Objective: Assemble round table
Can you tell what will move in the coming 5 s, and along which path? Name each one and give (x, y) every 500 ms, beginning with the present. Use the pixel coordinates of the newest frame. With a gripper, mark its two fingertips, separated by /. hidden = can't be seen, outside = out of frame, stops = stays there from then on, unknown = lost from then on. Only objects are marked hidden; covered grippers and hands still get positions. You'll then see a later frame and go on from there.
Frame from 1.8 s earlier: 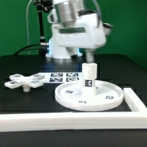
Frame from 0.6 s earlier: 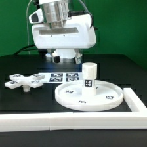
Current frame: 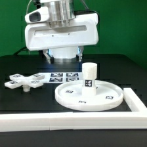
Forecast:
gripper: (54, 63)/(76, 61) (54, 64)/(75, 60) (54, 63)/(68, 57) (50, 64)/(58, 57) (43, 65)/(51, 58) (32, 68)/(35, 60) (25, 70)/(28, 63) (20, 72)/(22, 64) (22, 78)/(24, 70) (21, 81)/(23, 72) (21, 83)/(24, 74)

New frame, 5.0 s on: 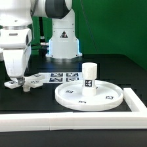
gripper: (21, 83)/(24, 74) (23, 85)/(26, 75) (23, 85)/(26, 76) (22, 79)/(22, 78) (22, 78)/(22, 78) (21, 80)/(22, 77) (17, 81)/(26, 72) (19, 81)/(28, 73) (18, 83)/(27, 74) (21, 85)/(29, 76) (21, 87)/(29, 78)

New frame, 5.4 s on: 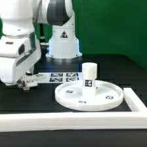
white cross-shaped table base: (25, 80) (40, 62) (53, 53) (67, 47) (73, 44) (77, 47) (84, 51) (90, 54) (90, 54) (90, 55) (89, 54)
gripper: (22, 86)/(28, 79) (34, 66)/(41, 60) (43, 60)/(51, 54) (59, 53)/(67, 48) (67, 49)/(76, 44) (77, 54)/(85, 48) (77, 56)/(86, 50) (86, 59)/(94, 53) (85, 60)/(93, 54) (86, 60)/(94, 54) (85, 59)/(93, 54)

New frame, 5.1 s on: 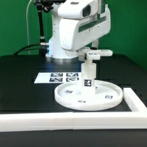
white cross-shaped table base: (89, 54) (88, 57) (88, 59) (88, 59) (88, 59) (88, 59) (89, 59) (90, 59) (91, 59) stops
gripper: (84, 59)/(93, 54) (84, 62)/(92, 57) (84, 64)/(92, 59) (84, 64)/(92, 59) (83, 64)/(92, 59) (82, 64)/(95, 60) (81, 62)/(97, 61) (83, 62)/(99, 61) (85, 60)/(97, 62) (88, 60)/(95, 63) (90, 59)/(91, 63)

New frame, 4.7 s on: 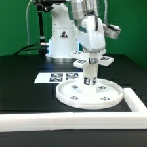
gripper: (89, 59)/(93, 63) (90, 59)/(91, 64) (93, 49)/(96, 52) (92, 48)/(102, 50) (90, 50)/(109, 49) (88, 50)/(112, 46) (89, 51)/(110, 45) (96, 51)/(109, 45) (97, 53)/(103, 47) (98, 54)/(95, 49) (93, 57)/(91, 51)

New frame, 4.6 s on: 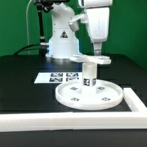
gripper: (97, 54)/(94, 49) (92, 57)/(90, 52) (90, 61)/(91, 54) (89, 62)/(89, 56) (88, 61)/(89, 56) (85, 61)/(92, 56) (84, 61)/(96, 57) (81, 60)/(96, 58) (83, 60)/(97, 59) (83, 60)/(95, 59) (88, 59)/(93, 60)

